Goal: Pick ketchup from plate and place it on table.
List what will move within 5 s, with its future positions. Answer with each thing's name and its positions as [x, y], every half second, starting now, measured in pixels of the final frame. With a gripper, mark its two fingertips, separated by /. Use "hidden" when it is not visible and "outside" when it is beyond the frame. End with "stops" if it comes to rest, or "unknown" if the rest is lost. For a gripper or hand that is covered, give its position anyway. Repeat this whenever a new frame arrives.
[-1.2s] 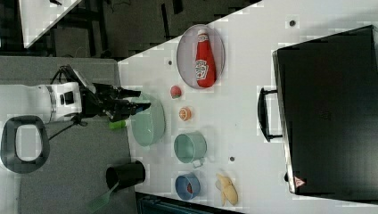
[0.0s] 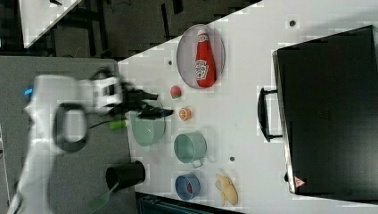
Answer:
red ketchup bottle: [205, 61] [205, 61] [205, 61] [206, 59] [207, 57] [206, 55] [202, 56] [184, 68] [167, 79] [159, 92] [192, 106]
black robot gripper: [174, 112]/[158, 96] [188, 97]/[172, 89] [203, 82]/[185, 82] [213, 68]/[197, 72] [217, 61]/[201, 66] [218, 59]/[203, 64] [215, 61]/[200, 65] [199, 75]/[182, 79] [182, 89]/[164, 92] [175, 103]/[157, 105] [207, 117]/[189, 118]

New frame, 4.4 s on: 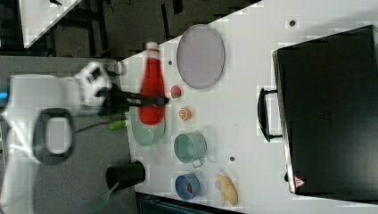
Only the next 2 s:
red ketchup bottle: [152, 89] [186, 103] [210, 113] [222, 115] [234, 117]
black robot gripper: [169, 100]/[150, 103] [200, 115]/[183, 115] [220, 123]/[203, 122] [222, 123]/[205, 120] [224, 122]/[206, 117]

